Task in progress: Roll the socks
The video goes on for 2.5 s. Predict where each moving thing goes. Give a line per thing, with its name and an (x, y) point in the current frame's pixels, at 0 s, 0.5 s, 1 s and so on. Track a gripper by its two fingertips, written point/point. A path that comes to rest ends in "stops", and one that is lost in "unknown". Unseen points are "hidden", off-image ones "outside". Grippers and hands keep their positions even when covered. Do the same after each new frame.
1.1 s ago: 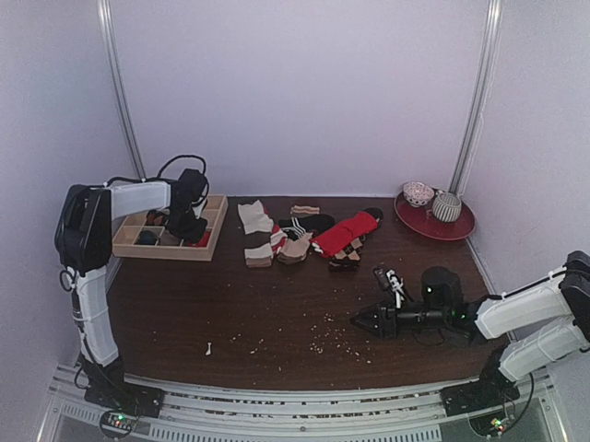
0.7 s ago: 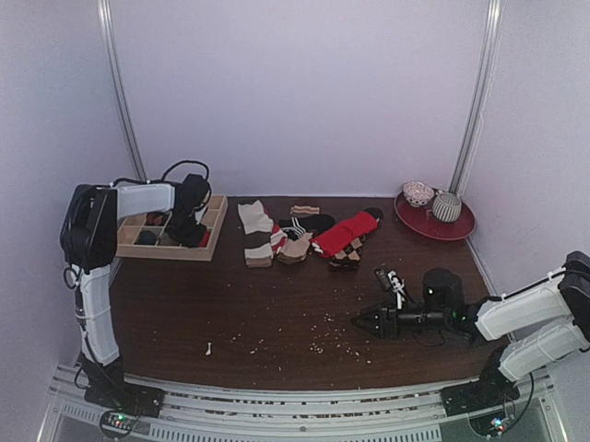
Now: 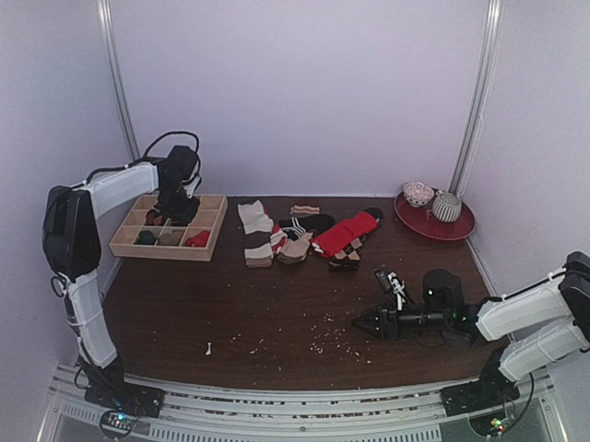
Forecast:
left gripper: (179, 225)/(187, 222) (194, 239)/(202, 236) (195, 241)/(203, 238) (195, 247)/(203, 244) (198, 238)/(206, 231) (206, 211)/(218, 192)
right gripper: (352, 323)/(353, 320) (352, 324)/(353, 321) (351, 324)/(352, 321) (353, 324)/(354, 321) (353, 318)/(354, 315) (355, 296)/(355, 293)

